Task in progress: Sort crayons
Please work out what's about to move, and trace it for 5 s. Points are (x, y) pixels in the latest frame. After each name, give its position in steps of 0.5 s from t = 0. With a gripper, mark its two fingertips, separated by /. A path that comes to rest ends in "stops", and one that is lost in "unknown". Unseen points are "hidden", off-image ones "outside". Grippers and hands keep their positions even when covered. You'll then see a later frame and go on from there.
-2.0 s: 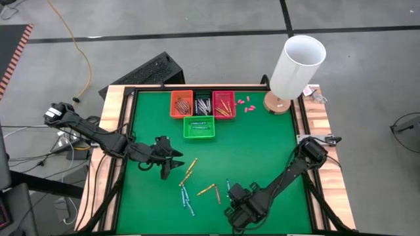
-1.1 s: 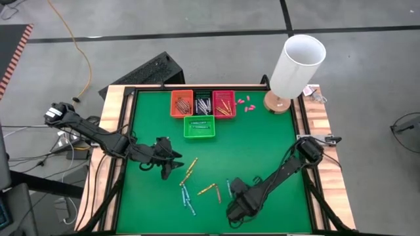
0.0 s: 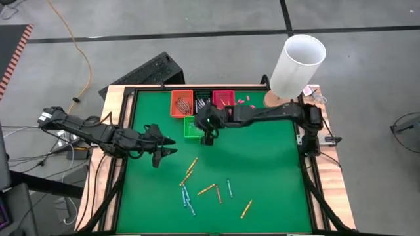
robot's left gripper: (176, 142)/(177, 149) (174, 140)/(176, 147) (171, 136)/(175, 143) (178, 151)/(181, 158) (182, 152)/(184, 159) (182, 152)/(185, 158) (182, 152)/(185, 158) (183, 149)/(186, 155) (183, 149)/(186, 155) (182, 150)/(185, 156) (180, 153)/(183, 159)
robot's right gripper: (197, 125)/(197, 125) (200, 125)/(201, 125) (204, 130)/(205, 124) (214, 163)/(215, 156) (219, 191)/(224, 186) (217, 192)/(221, 187) (217, 188)/(221, 184) (219, 192)/(222, 188) (215, 192)/(218, 187) (217, 190)/(221, 187) (220, 185)/(220, 185)

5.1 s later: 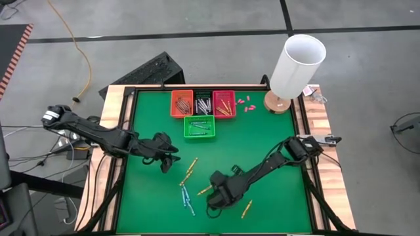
blue crayon: hidden hidden (252, 165) (259, 157) (265, 152) (268, 147) (272, 143) (274, 139) stops
robot's left gripper: (178, 152)/(181, 158) (172, 146)/(174, 152) (170, 145)/(173, 151) (171, 142)/(173, 150) (168, 134)/(170, 142) (164, 130)/(167, 137) stops
robot's right gripper: (223, 180)/(223, 180) (214, 153)/(214, 153) (211, 130)/(211, 130) (192, 100)/(192, 100) (179, 87)/(179, 87) (178, 96)/(179, 94) (189, 103)/(193, 97) (238, 118)/(242, 112) (269, 129)/(274, 125) (275, 131)/(280, 128) (275, 138)/(279, 133)

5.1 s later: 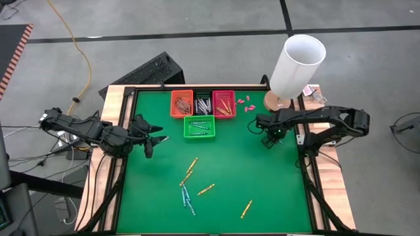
blue crayon: (276, 138) (275, 138) hidden (233, 126) (223, 123) (209, 124) (200, 129) (198, 131) stops
robot's right gripper: (276, 139)/(280, 134) (276, 140)/(279, 138) (275, 139)/(275, 139) (250, 132)/(250, 132) (220, 117)/(220, 117) (208, 118)/(209, 118) (200, 124)/(202, 120) (215, 159)/(215, 154) (232, 194)/(233, 188) (240, 207)/(239, 201) (245, 211)/(243, 204)

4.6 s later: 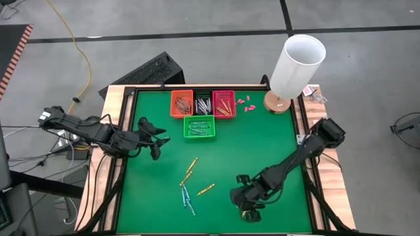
yellow crayon: (246, 209) hidden hidden hidden (245, 207) hidden hidden (225, 157) (224, 136) (223, 107) (224, 107)
robot's right gripper: (240, 209)/(239, 202) (247, 210)/(245, 204) (248, 212)/(246, 206) (248, 210)/(246, 204) (248, 207)/(246, 203) (243, 200)/(243, 199) (236, 187)/(236, 187) (232, 176)/(232, 176) (227, 125)/(227, 125) (227, 99)/(227, 99) (231, 104)/(231, 103)

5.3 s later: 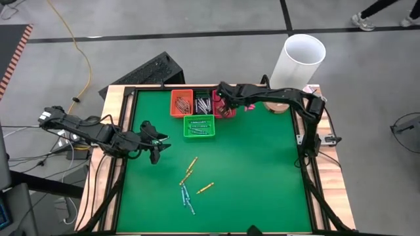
robot's right gripper: (230, 102)/(230, 102) (225, 102)/(226, 101) (224, 104)/(226, 102) (209, 141)/(209, 137) (199, 183)/(198, 178) (197, 190)/(196, 185) (203, 190)/(202, 186) (205, 189)/(204, 185) (205, 187)/(204, 183) stops

